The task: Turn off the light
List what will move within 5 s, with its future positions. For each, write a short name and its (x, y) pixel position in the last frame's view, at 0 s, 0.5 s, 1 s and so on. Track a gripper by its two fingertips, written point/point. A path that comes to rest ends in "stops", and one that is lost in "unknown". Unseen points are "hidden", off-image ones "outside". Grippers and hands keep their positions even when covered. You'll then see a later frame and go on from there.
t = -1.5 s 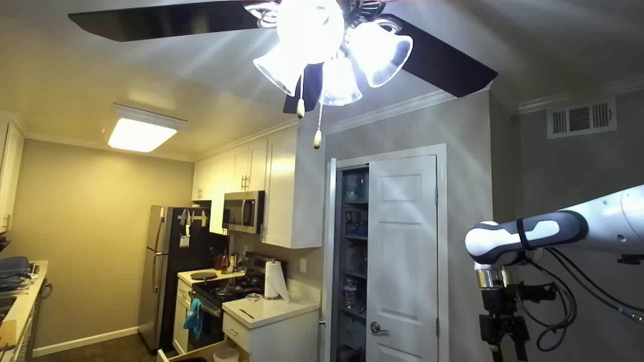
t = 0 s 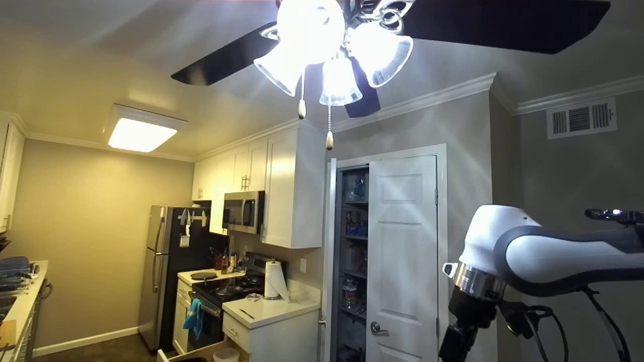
gripper: outside (409, 316)/(393, 326) (400, 307)/(384, 318) (383, 263)/(367, 268) (342, 177)/(323, 174) (333, 148)/(312, 144) (340, 130)/(319, 124) (332, 131)/(313, 127) (324, 129)/(315, 127) (319, 130)/(318, 130) (318, 143)/(310, 141)

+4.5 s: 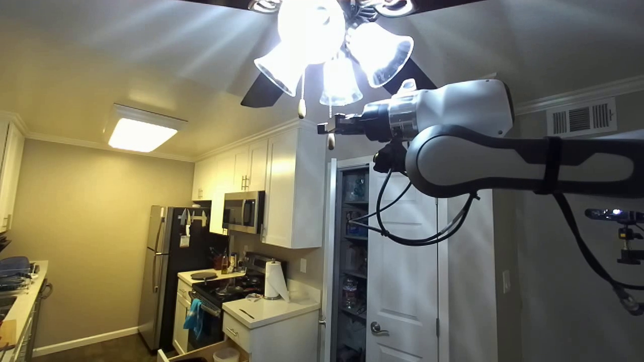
gripper: (319, 130)/(318, 130) (317, 145)/(309, 143) (330, 146)/(313, 141) (337, 144)/(317, 137) (335, 145)/(314, 138) (335, 142)/(314, 135) (325, 142)/(311, 137) (319, 141)/(315, 140) (321, 145)/(317, 144) (324, 148)/(320, 146) (321, 141)/(316, 139)

